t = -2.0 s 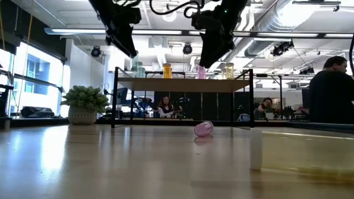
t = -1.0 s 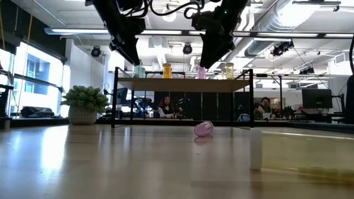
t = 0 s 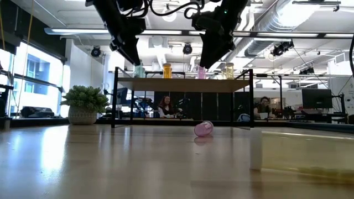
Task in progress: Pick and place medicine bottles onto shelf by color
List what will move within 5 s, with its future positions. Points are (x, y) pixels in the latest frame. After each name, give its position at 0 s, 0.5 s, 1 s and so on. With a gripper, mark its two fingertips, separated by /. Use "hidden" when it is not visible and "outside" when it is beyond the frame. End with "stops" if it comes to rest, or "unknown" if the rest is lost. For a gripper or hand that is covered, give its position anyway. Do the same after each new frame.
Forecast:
robot's left gripper: (136, 65)/(138, 64) (136, 65)/(139, 64) (136, 65)/(138, 64) (136, 65)/(138, 64) (136, 65)/(138, 64) (135, 65)/(138, 64) (137, 64)/(140, 63) (132, 48)/(135, 46) (120, 40)/(122, 35) (98, 52)/(99, 45) (62, 55)/(63, 44)
robot's right gripper: (202, 67)/(207, 69) (202, 67)/(207, 69) (202, 67)/(207, 69) (202, 67)/(207, 69) (202, 67)/(207, 69) (202, 67)/(207, 69) (202, 67)/(207, 69) (202, 66)/(207, 69) (218, 74)/(219, 76) (240, 89)/(240, 90) (255, 82)/(257, 86)

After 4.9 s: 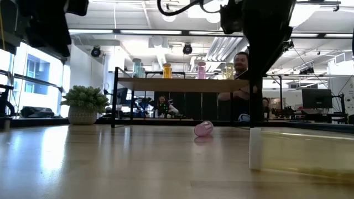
robot's left gripper: (69, 56)/(70, 46) (29, 57)/(25, 41) outside outside outside outside outside outside outside outside outside
robot's right gripper: (251, 84)/(253, 87) (264, 79)/(266, 84) (262, 77)/(264, 83) (259, 74)/(261, 81) (265, 72)/(264, 79) (268, 71)/(265, 77) (266, 71)/(264, 77) stops

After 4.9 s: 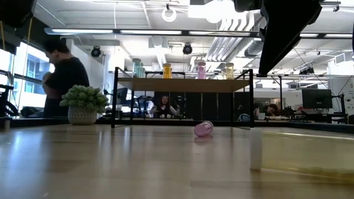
orange medicine bottle: hidden hidden (7, 116) (50, 88) (132, 51) (166, 12) (180, 6) (190, 11) (194, 12) (195, 9) (196, 7)
robot's left gripper: outside outside outside (43, 106)/(44, 105) (122, 67)/(125, 64) (162, 22)/(165, 16) (179, 17)/(183, 12) (187, 22)/(191, 18) (193, 20)/(196, 16) (196, 15)/(199, 11) (197, 14)/(200, 10)
robot's right gripper: (265, 70)/(263, 76) (264, 69)/(262, 76) (264, 69)/(262, 76) (249, 30)/(239, 42) outside outside outside outside/(221, 2) outside outside/(202, 1) outside

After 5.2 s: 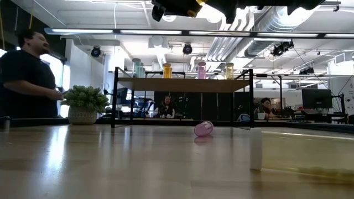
orange medicine bottle: (197, 6) (197, 5) (197, 5) (197, 6) (194, 13) (191, 24) (178, 36) (170, 52) (167, 60) (165, 66) (166, 69)
robot's left gripper: (197, 14)/(200, 10) (197, 14)/(200, 10) (197, 14)/(200, 10) (196, 15)/(200, 10) (183, 28)/(189, 21) (159, 27)/(162, 20) (148, 51)/(151, 44) (139, 64)/(141, 56) (137, 67)/(138, 59) stops
robot's right gripper: outside outside/(197, 1) outside outside (198, 5)/(198, 11) (195, 10)/(196, 14) (173, 29)/(175, 32) (164, 47)/(167, 50) (163, 50)/(165, 52) (161, 61)/(163, 62) (162, 63)/(164, 65)

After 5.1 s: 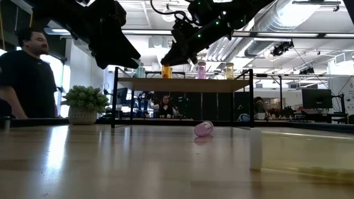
robot's right gripper: (161, 63)/(164, 65) (162, 65)/(166, 67) (162, 63)/(166, 65) (165, 47)/(168, 51) (184, 22)/(185, 27) (216, 22)/(215, 33) (243, 17)/(239, 32) (243, 39)/(241, 54) (288, 46)/(270, 71) (328, 114)/(296, 125) (328, 141)/(299, 146)

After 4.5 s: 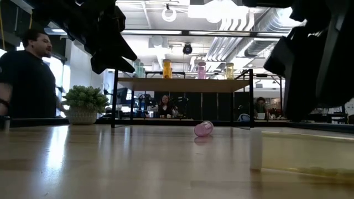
pale yellow medicine bottle: (307, 153) (307, 153) (307, 153) (304, 152) (304, 150) (208, 35) hidden hidden hidden hidden hidden
robot's left gripper: (134, 71)/(135, 60) (134, 71)/(135, 60) (134, 71)/(135, 60) (135, 71)/(137, 61) (135, 70)/(135, 59) (140, 61)/(137, 51) (154, 31)/(150, 19) outside outside outside outside
robot's right gripper: (328, 114)/(296, 125) (328, 141)/(299, 146) (350, 190)/(317, 183) (338, 198)/(322, 192) (318, 171)/(308, 171) (210, 44)/(212, 53) outside outside outside outside outside

